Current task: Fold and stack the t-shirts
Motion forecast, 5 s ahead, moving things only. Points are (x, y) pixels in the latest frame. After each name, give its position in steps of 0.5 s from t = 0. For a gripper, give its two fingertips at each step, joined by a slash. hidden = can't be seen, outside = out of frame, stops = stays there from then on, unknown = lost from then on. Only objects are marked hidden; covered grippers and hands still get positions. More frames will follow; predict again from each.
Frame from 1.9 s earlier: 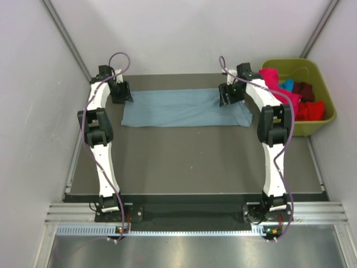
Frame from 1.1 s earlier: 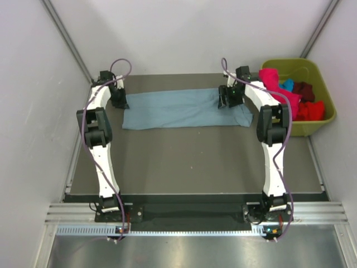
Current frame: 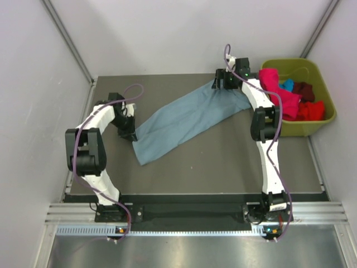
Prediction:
grey-blue t-shirt: (187, 119) (184, 122) (184, 122) (184, 122) (182, 121) (180, 121) stops
robot's left gripper: (137, 141)/(137, 141) (127, 132)/(132, 131) (133, 124)/(135, 124) (132, 129)/(135, 128) (131, 137)/(134, 137) (127, 134)/(131, 134) (130, 142)/(130, 142) (133, 152)/(133, 152) (132, 141)/(135, 142) (132, 142)/(135, 142) (135, 144)/(135, 144)
robot's right gripper: (212, 88)/(224, 88) (215, 86)/(228, 86) (219, 106)/(232, 109) (219, 103)/(232, 107) (218, 99)/(230, 102) (214, 94)/(226, 97) (214, 93)/(226, 97) (212, 89)/(223, 93) stops

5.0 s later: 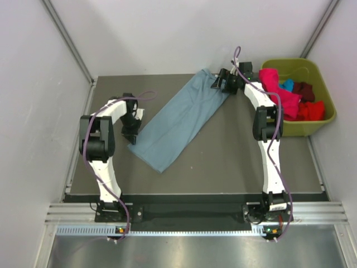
grey-blue t-shirt: (178, 121) (185, 126) (191, 129) stops
robot's left gripper: (135, 145)/(135, 145) (146, 159)/(146, 159) (156, 166)/(156, 166) (164, 172)/(164, 172) (172, 174)/(172, 174) (170, 174)/(170, 174) (174, 172)/(174, 172) (167, 172)/(167, 172) (162, 170)/(165, 173) (159, 164)/(163, 165) (159, 165)/(163, 166)
robot's right gripper: (211, 88)/(222, 92) (211, 88)/(222, 91) (210, 85)/(220, 90) (203, 84)/(213, 88) (198, 84)/(207, 88) (210, 85)/(221, 88) (213, 146)/(225, 151) (211, 182)/(222, 185) (203, 176)/(215, 179) (197, 180)/(208, 182) (198, 180)/(208, 181)

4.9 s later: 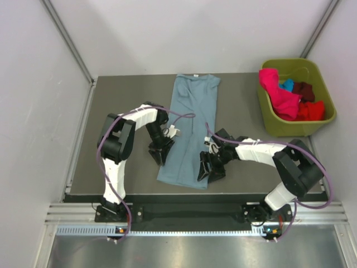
grey-blue t-shirt: (191, 131) (191, 131) (191, 131) (191, 130) (193, 122) (194, 110) (194, 108) (193, 106) stops
robot's left gripper: (160, 165)/(164, 166) (157, 170)/(161, 170) (162, 174)/(162, 174) (163, 174)/(163, 174) (172, 158)/(172, 158) (177, 132)/(177, 132) (171, 119)/(171, 119) (173, 115)/(173, 115) (169, 102)/(176, 104) (168, 101)/(176, 102) (175, 121)/(182, 120)
robot's right gripper: (198, 180)/(208, 181) (198, 179)/(207, 181) (200, 179)/(205, 179) (207, 174)/(207, 174) (212, 160)/(212, 160) (216, 128)/(216, 128) (213, 112)/(213, 112) (214, 110)/(214, 110) (211, 109)/(218, 109) (205, 96)/(215, 96) (191, 104)/(199, 104)

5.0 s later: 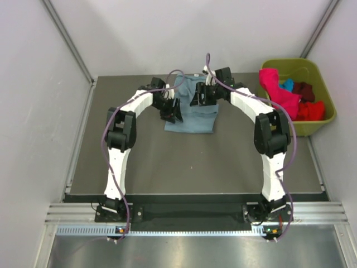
robot's left gripper: (175, 122)/(183, 121) (176, 123)/(183, 122) (175, 124)/(183, 123) (175, 124)/(182, 124) (175, 125)/(182, 125) (173, 128)/(181, 128) (166, 128)/(175, 129) (166, 131)/(170, 131) (170, 136)/(170, 136) stops
robot's right gripper: (190, 105)/(199, 105) (186, 118)/(195, 119) (187, 97)/(196, 97) (199, 80)/(209, 79) (195, 100)/(203, 101) (197, 104)/(205, 106) (198, 106)/(207, 107) (199, 104)/(208, 106) (214, 116)/(223, 119) (215, 132)/(224, 136) (210, 130)/(218, 135)

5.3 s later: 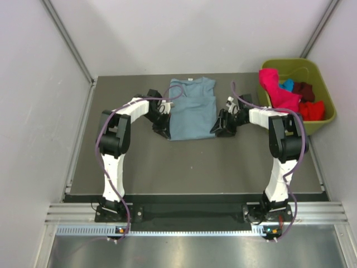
grey-blue t-shirt: (192, 109) (192, 109) (192, 112) (193, 118) (193, 119) (192, 114) (192, 112) stops
robot's left gripper: (170, 139)/(170, 139) (170, 139)/(170, 139) (170, 142)/(170, 142) (169, 143)/(169, 143) (169, 141)/(169, 141) (174, 117)/(174, 117) (173, 101)/(173, 101) (164, 92)/(173, 93) (155, 96)/(166, 92) (162, 105)/(171, 101) (174, 104)/(179, 102)
robot's right gripper: (211, 132)/(217, 136) (210, 135)/(213, 137) (213, 138)/(213, 138) (217, 142)/(217, 142) (217, 138)/(217, 138) (211, 115)/(211, 115) (212, 101)/(212, 101) (208, 94)/(218, 97) (205, 86)/(214, 89) (200, 99)/(209, 103) (199, 100)/(208, 103)

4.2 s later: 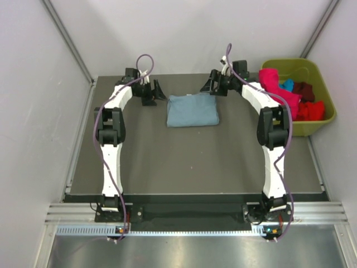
grey-blue t-shirt: (192, 111) (192, 110) (191, 110) (178, 109) (144, 108) (126, 105) (111, 102) (105, 99) (103, 97) stops
robot's left gripper: (157, 104)/(167, 100) (166, 104)/(174, 100) (177, 105)/(177, 105) (159, 104)/(159, 104) (124, 105)/(124, 105) (104, 101)/(104, 101) (91, 95)/(91, 95) (90, 95)/(90, 95) (88, 90)/(88, 90) (79, 85)/(91, 85) (120, 65)/(135, 64)
robot's right gripper: (200, 91)/(210, 94) (199, 100)/(208, 103) (199, 100)/(208, 103) (200, 96)/(210, 98) (203, 92)/(213, 94) (204, 89)/(215, 91) (205, 92)/(215, 93) (206, 91)/(217, 92) (205, 91)/(216, 92) (205, 93)/(216, 94) (218, 74)/(235, 73)

